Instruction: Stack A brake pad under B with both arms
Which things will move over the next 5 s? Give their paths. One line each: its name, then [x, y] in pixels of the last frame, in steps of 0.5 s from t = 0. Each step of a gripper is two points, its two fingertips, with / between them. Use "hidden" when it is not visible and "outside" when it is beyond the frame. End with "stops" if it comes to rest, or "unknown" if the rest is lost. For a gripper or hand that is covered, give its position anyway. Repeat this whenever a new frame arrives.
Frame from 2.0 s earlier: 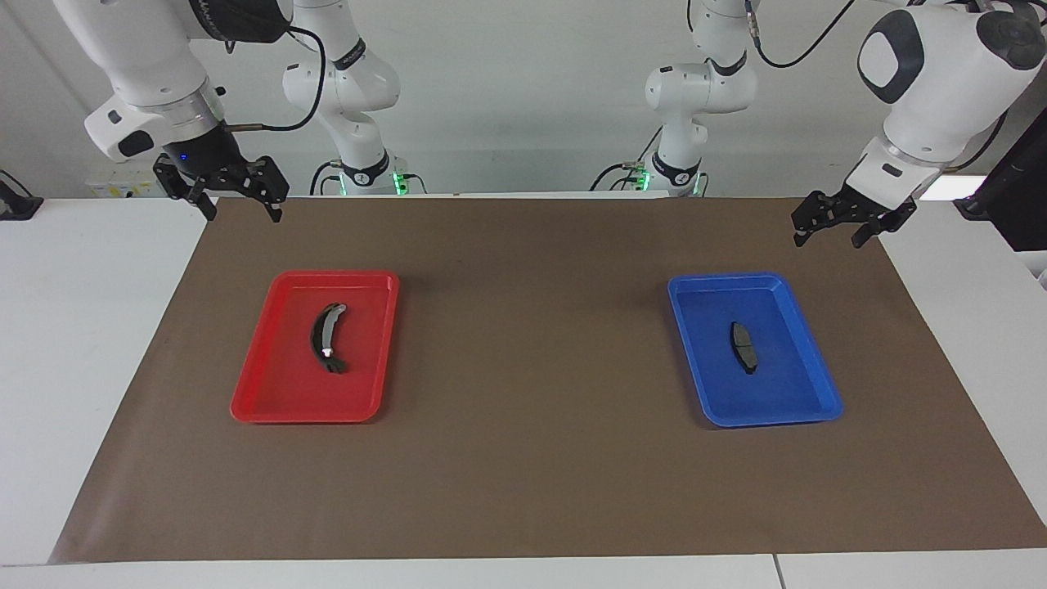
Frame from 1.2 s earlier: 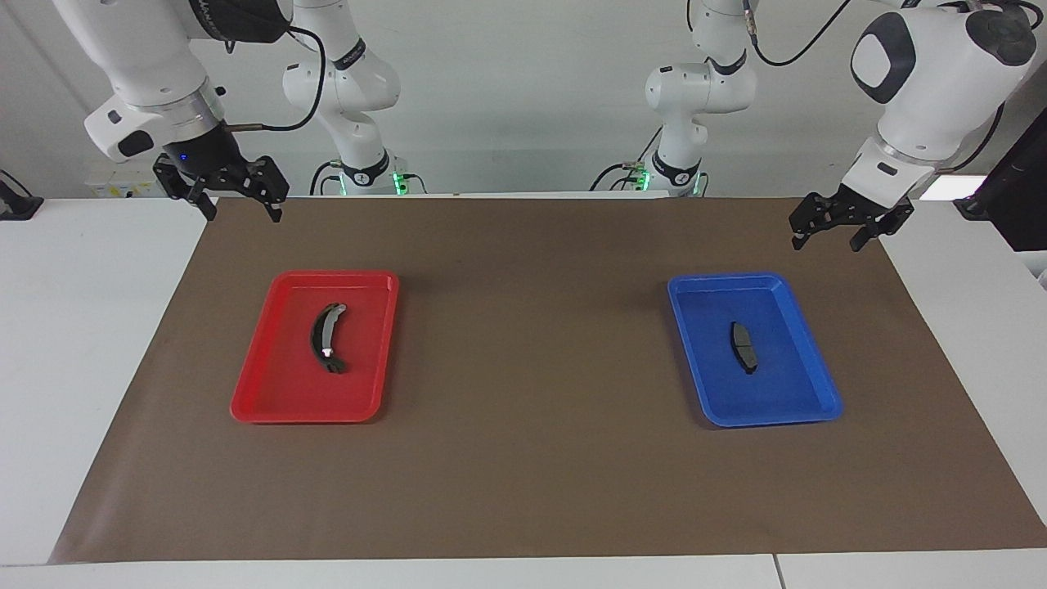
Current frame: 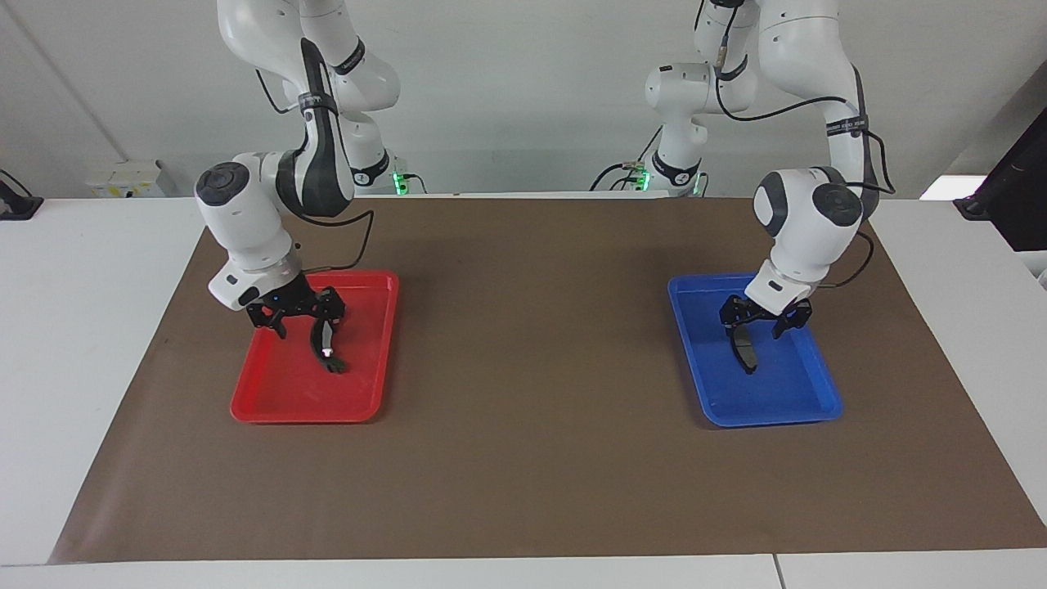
small dark brake pad: [743, 345] [743, 345] [748, 344] [696, 341] [604, 336] [549, 348] [545, 354] stops
curved black and grey brake pad: [329, 337] [329, 337] [329, 337] [329, 337] [325, 334] [320, 322] [347, 318] [393, 316] [461, 324] [520, 336] [541, 342]
robot's left gripper: [736, 331]/[779, 333] [734, 343]/[767, 344] [744, 344]/[762, 345] [696, 339]/[716, 338] [590, 329]/[609, 328] [535, 344]/[553, 344] [533, 352]/[561, 350] [556, 353]/[600, 348] [696, 308]/[745, 305] [803, 271]/[854, 271] [824, 242]/[876, 242]
robot's right gripper: [285, 336]/[333, 330] [293, 343]/[339, 338] [299, 346]/[343, 341] [306, 346]/[340, 341] [310, 346]/[331, 344] [302, 328]/[323, 326] [329, 325]/[350, 322] [367, 324]/[389, 322] [435, 332]/[456, 328] [508, 346]/[528, 343] [524, 355]/[543, 352]

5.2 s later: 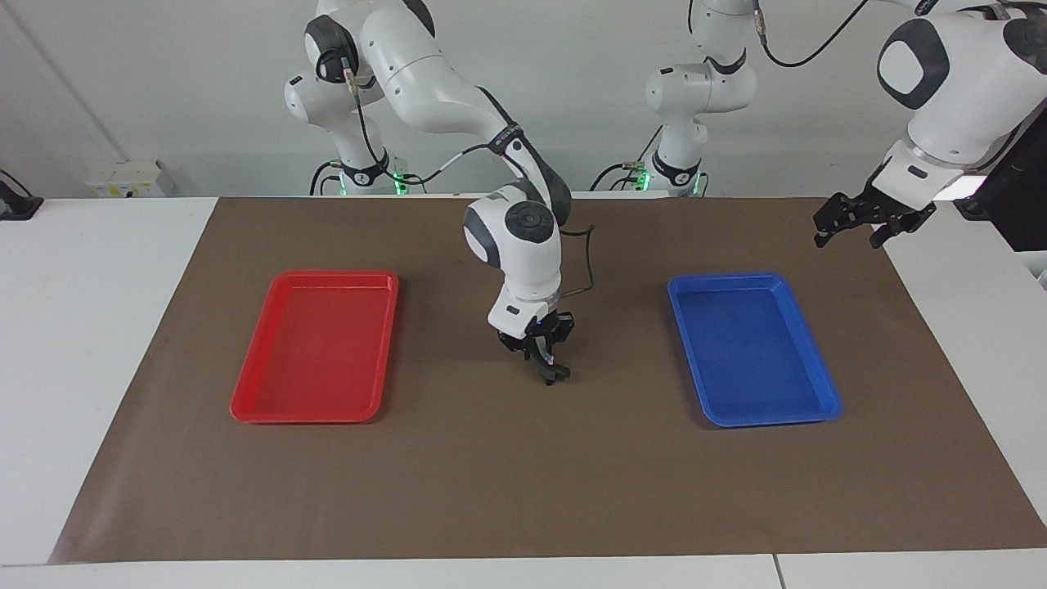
robot's right gripper: [526, 357]/[546, 353] [525, 363]/[545, 359] [526, 363]/[545, 359] [523, 364]/[546, 359] [502, 365]/[549, 357] [357, 339]/[413, 345] [271, 294]/[326, 306] [209, 234]/[264, 244] [198, 212]/[259, 220] [211, 211]/[274, 215] [218, 210]/[279, 213]

